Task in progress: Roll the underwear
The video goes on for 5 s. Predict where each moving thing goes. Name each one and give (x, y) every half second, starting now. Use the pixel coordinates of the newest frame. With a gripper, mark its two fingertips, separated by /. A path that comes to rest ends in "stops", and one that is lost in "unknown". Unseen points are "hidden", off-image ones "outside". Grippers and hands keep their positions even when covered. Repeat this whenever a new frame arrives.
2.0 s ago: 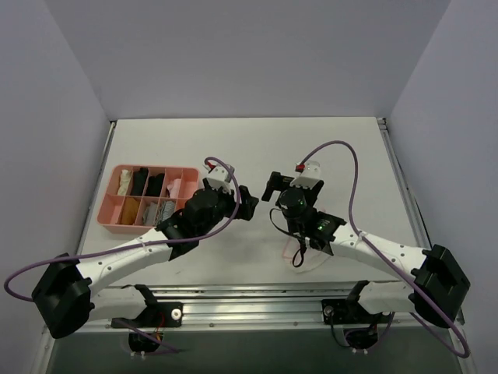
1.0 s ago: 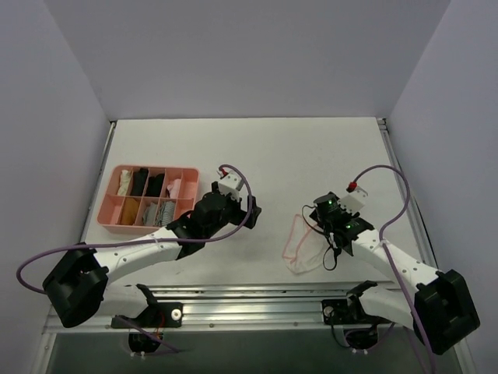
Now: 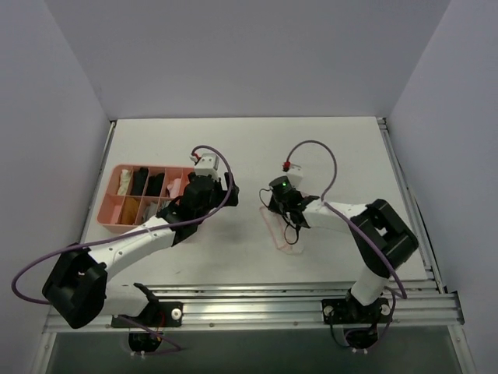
white underwear with pink trim: (288, 223) (274, 209) (273, 206) (278, 205) (279, 205) (280, 204) (283, 203) (282, 202) (278, 202) (275, 201) (273, 201)
robot's left gripper: (215, 188)/(238, 189) (213, 187)/(234, 184) (222, 197)/(241, 195) (228, 187)/(247, 187) (232, 189)/(249, 189) (235, 179)/(235, 179) (235, 179)/(238, 179) (252, 187)/(255, 188) (246, 182)/(249, 182) (231, 166)/(238, 166) (254, 210)/(261, 211)
robot's right gripper: (271, 204)/(271, 204) (268, 200)/(268, 200) (306, 189)/(306, 189) (312, 184)/(326, 192) (309, 185)/(318, 190) (315, 178)/(315, 178) (309, 171)/(316, 174) (300, 197)/(307, 199) (285, 216)/(292, 218) (273, 209)/(280, 211) (312, 202)/(317, 205)

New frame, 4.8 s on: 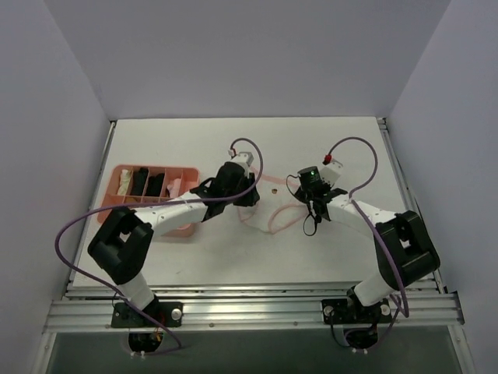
robot's left gripper: (251, 195)/(259, 196) (251, 216)/(259, 217) (251, 215)/(258, 216) (250, 215)/(258, 216) (249, 213)/(260, 215) (277, 196)/(290, 201) (266, 207)/(279, 212) (276, 210)/(289, 216) (298, 224)/(308, 232) (306, 221)/(316, 232) (305, 225)/(310, 230)
robot's right gripper: (302, 192)/(308, 196) (316, 200)/(317, 200) (314, 196)/(319, 199) (312, 191)/(314, 192) (321, 200)/(321, 200) (317, 197)/(322, 200) (313, 198)/(314, 198) (318, 204)/(318, 204) (318, 207)/(318, 207) stops

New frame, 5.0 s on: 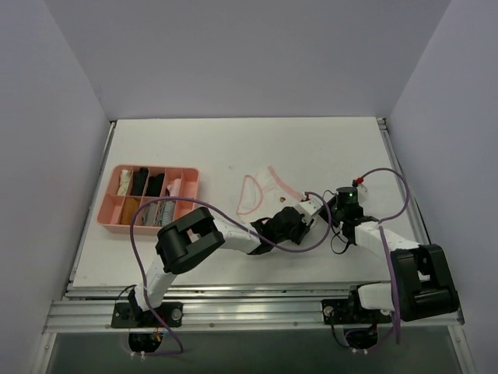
white underwear with pink trim: (275, 203) (286, 206) (291, 206) (290, 200) (289, 193) (289, 186) (289, 181) (289, 180) (289, 179) (293, 181) (294, 183)
robot's left gripper: (306, 225)/(310, 229) (313, 223)/(313, 223) (306, 207)/(306, 207) (295, 183)/(295, 183) (284, 172)/(284, 172) (275, 169)/(276, 169) (263, 166)/(273, 167) (257, 157)/(267, 157) (269, 164)/(270, 164) (270, 171)/(271, 171) (265, 171)/(272, 171)
robot's right gripper: (317, 211)/(317, 211) (331, 209)/(331, 209) (333, 209)/(333, 209) (320, 179)/(320, 179) (308, 166)/(308, 166) (297, 158)/(297, 158) (292, 154)/(292, 154) (287, 152)/(287, 152) (282, 146)/(282, 146) (278, 155)/(278, 155) (274, 160)/(274, 160)

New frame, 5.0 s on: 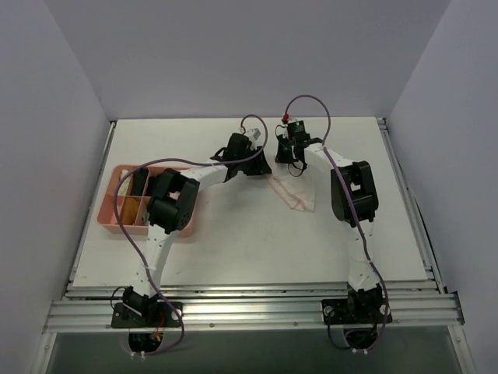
robot's left gripper: (264, 171)/(271, 170) (261, 167)/(267, 166) (269, 169)/(269, 169) (271, 170)/(271, 170) (271, 170)/(271, 170) (271, 170)/(271, 170) (264, 171)/(265, 171) (259, 173)/(263, 172) (262, 172)/(266, 172) (271, 168)/(276, 168) (277, 164)/(281, 164)
robot's right gripper: (274, 160)/(274, 160) (273, 163)/(273, 163) (273, 165)/(273, 165) (273, 161)/(273, 161) (271, 160)/(271, 160) (267, 156)/(267, 156) (267, 161)/(267, 161) (266, 161)/(269, 162) (283, 162)/(287, 163) (301, 195)/(305, 196) (305, 195)/(308, 196)

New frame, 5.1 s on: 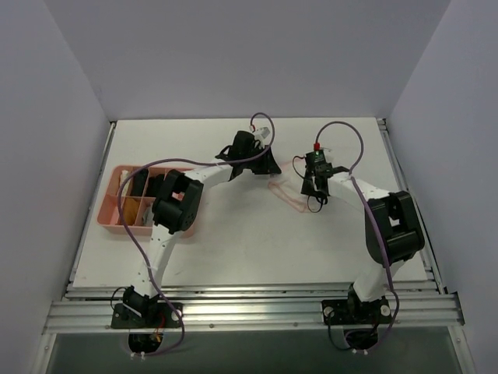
white underwear with pink trim: (293, 185) (293, 185) (293, 186) (293, 186) (293, 187) (293, 188) (289, 188) (285, 189) (283, 188) (289, 189) (289, 191)
robot's left gripper: (276, 170)/(281, 170) (274, 171)/(279, 171) (272, 174)/(279, 174) (272, 174)/(278, 175) (272, 170)/(280, 171) (276, 189)/(283, 191) (270, 187)/(277, 188) (268, 186)/(277, 187) (257, 163)/(266, 163) (253, 173)/(262, 172) (229, 164)/(240, 163)
robot's right gripper: (305, 193)/(309, 193) (310, 204)/(313, 205) (302, 197)/(306, 198) (299, 210)/(302, 211) (300, 165)/(304, 166) (299, 170)/(303, 170) (304, 168)/(307, 168) (302, 169)/(305, 169) (283, 196)/(286, 196) (294, 204)/(297, 205) (271, 175)/(275, 175)

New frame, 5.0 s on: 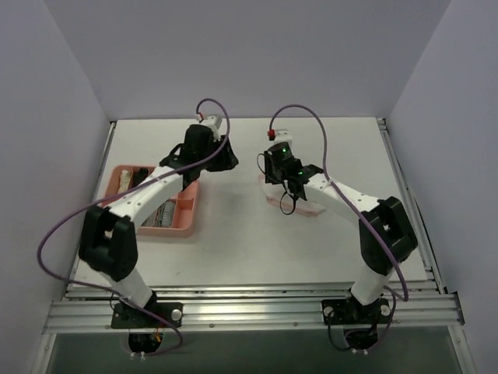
white underwear with pink trim: (289, 192) (285, 190) (284, 189) (284, 190) (284, 191) (278, 199) (275, 202) (275, 199) (279, 195) (281, 194) (283, 196)
robot's left gripper: (226, 162)/(238, 161) (207, 179)/(220, 177) (206, 180)/(219, 178) (205, 180)/(219, 178) (191, 174)/(203, 170) (192, 175)/(202, 170) (209, 179)/(218, 175) (220, 174)/(230, 172) (236, 178)/(246, 177) (244, 181)/(254, 179) (261, 172)/(271, 171)
robot's right gripper: (268, 174)/(272, 173) (257, 191)/(261, 189) (259, 194)/(263, 192) (261, 193)/(265, 191) (263, 190)/(263, 190) (249, 206)/(249, 206) (252, 190)/(252, 190) (260, 185)/(260, 185) (272, 181)/(272, 181) (277, 178)/(277, 178) (280, 183)/(280, 183)

